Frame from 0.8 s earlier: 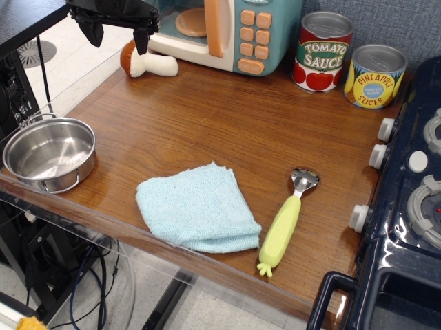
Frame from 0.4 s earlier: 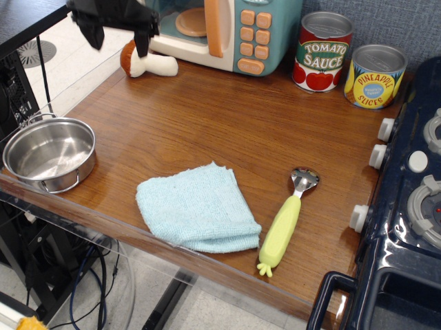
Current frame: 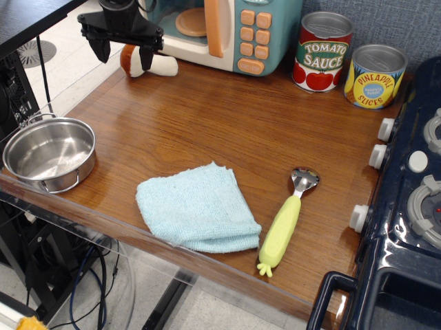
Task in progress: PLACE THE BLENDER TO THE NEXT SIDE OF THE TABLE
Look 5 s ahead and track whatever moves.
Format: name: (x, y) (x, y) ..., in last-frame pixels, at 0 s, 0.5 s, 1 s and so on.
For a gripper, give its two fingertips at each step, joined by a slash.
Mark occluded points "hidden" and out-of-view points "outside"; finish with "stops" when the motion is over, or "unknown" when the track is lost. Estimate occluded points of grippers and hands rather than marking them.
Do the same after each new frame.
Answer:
plush mushroom with brown cap: (146, 62) (148, 60) (150, 58) (146, 58) (133, 47) (176, 49) (264, 73) (313, 91) (336, 105) (335, 113) (330, 117)
black robot gripper: (104, 63)/(146, 70) (115, 63)/(147, 69) (125, 64)/(148, 68) (124, 65)/(143, 68) (108, 54)/(128, 57) (148, 55)/(170, 59) (234, 77)/(256, 83) (283, 92)/(304, 100) (307, 105)/(328, 113) (296, 102)/(335, 117) (279, 92)/(324, 109)

